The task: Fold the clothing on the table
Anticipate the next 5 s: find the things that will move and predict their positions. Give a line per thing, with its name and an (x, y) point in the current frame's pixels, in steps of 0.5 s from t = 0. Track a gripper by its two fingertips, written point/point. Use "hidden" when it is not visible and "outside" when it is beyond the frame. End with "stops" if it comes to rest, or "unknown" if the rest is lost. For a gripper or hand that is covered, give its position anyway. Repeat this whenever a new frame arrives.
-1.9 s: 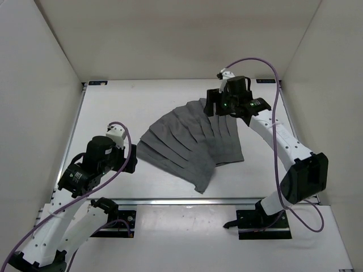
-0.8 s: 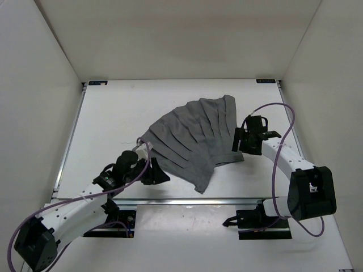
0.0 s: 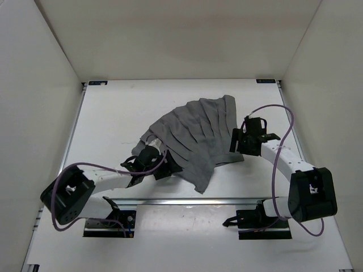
grey pleated skirt: (195, 139) (192, 138) (188, 137) (184, 138) (185, 139) (184, 139) (183, 139) (182, 139) (185, 140) (189, 141) (190, 141)
robot's left gripper: (171, 174)/(183, 170) (173, 167)/(173, 167) (162, 163)/(162, 163) (142, 147)/(150, 143) (145, 168)/(156, 164) (150, 173)/(160, 170) (151, 175)/(163, 171) (156, 179)/(156, 179) (147, 170)/(147, 170) (142, 176)/(153, 175) (151, 176)/(153, 175)
robot's right gripper: (231, 150)/(244, 152) (232, 154)/(244, 157) (234, 156)/(234, 156) (218, 166)/(223, 166) (225, 161)/(232, 162) (223, 164)/(230, 165) (221, 162)/(225, 162) (222, 163)/(222, 163) (223, 163)/(223, 163) (223, 167)/(223, 167) (223, 167)/(223, 167)

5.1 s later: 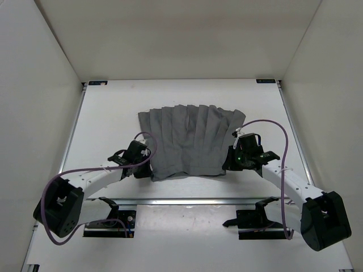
grey pleated skirt: (190, 141) (189, 136) (191, 137) (192, 103) (185, 129) (189, 146) (191, 150) (192, 143) (195, 140) stops
robot's left gripper: (153, 175)/(153, 175) (147, 158)/(147, 158) (143, 146)/(143, 146) (138, 72)/(138, 72) (145, 167)/(145, 167) (147, 174)/(147, 174) (146, 166)/(146, 166) (149, 131)/(149, 131) (146, 114)/(154, 109) (142, 152)/(152, 148) (150, 154)/(152, 152)
robot's right gripper: (223, 167)/(223, 167) (225, 153)/(225, 153) (233, 140)/(233, 140) (234, 68)/(234, 68) (222, 148)/(222, 148) (224, 170)/(224, 170) (232, 167)/(232, 167) (228, 136)/(228, 136) (231, 119)/(236, 123) (234, 142)/(242, 146) (234, 150)/(241, 156)

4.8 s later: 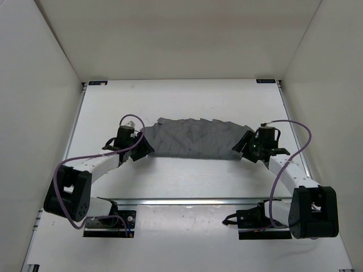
grey pleated skirt: (197, 139) (197, 138) (197, 137) (194, 137) (185, 138) (182, 139) (179, 140) (178, 137) stops
robot's left gripper: (145, 154)/(154, 149) (152, 152)/(152, 152) (156, 153)/(156, 153) (169, 155)/(169, 155) (168, 154)/(168, 154) (167, 155)/(167, 155) (161, 157)/(166, 154) (150, 161)/(156, 158) (143, 159)/(149, 156) (142, 160)/(148, 157) (139, 164)/(151, 159)
robot's right gripper: (234, 148)/(241, 153) (234, 154)/(241, 159) (236, 153)/(236, 153) (219, 121)/(219, 121) (177, 137)/(177, 137) (167, 146)/(167, 146) (161, 152)/(166, 150) (184, 131)/(184, 131) (182, 150)/(182, 150) (167, 140)/(167, 140) (167, 139)/(167, 139)

